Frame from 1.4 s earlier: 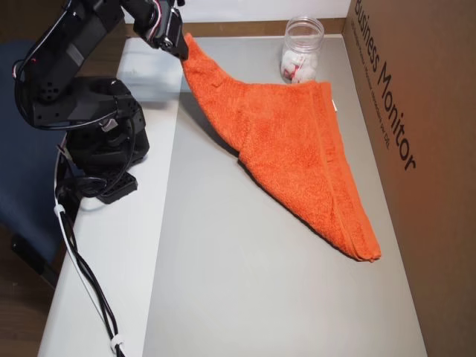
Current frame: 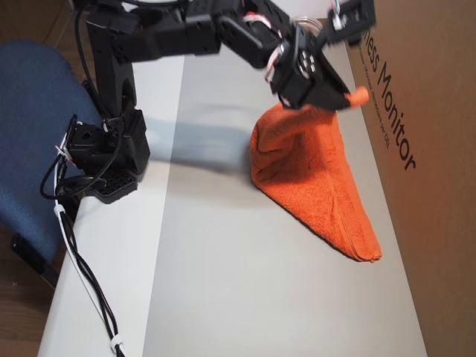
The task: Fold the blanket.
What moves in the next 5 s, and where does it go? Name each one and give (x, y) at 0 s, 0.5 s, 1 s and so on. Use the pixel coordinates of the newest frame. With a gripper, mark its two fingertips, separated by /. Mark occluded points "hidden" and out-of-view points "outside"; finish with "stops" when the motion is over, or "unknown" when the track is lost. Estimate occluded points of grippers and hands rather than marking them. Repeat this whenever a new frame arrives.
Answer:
black robot gripper: (348, 106)/(350, 99) (354, 165)/(356, 158) (359, 224)/(362, 217) (366, 268)/(369, 261) (374, 245)/(375, 234) (361, 181)/(363, 174) (321, 132)/(323, 126) (271, 128)/(274, 124) (219, 135)/(222, 132) (201, 152)/(204, 148) (194, 165)/(197, 161)

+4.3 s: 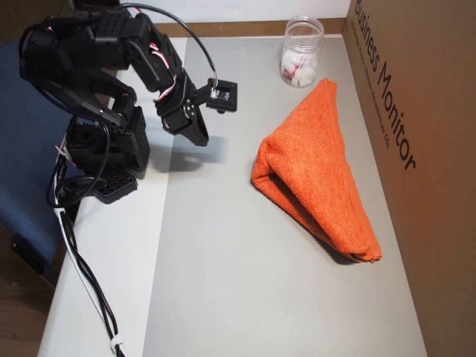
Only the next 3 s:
black robot gripper: (205, 146)/(208, 142) (195, 161)/(198, 158) (197, 166)/(201, 162) (191, 170)/(195, 166) stops

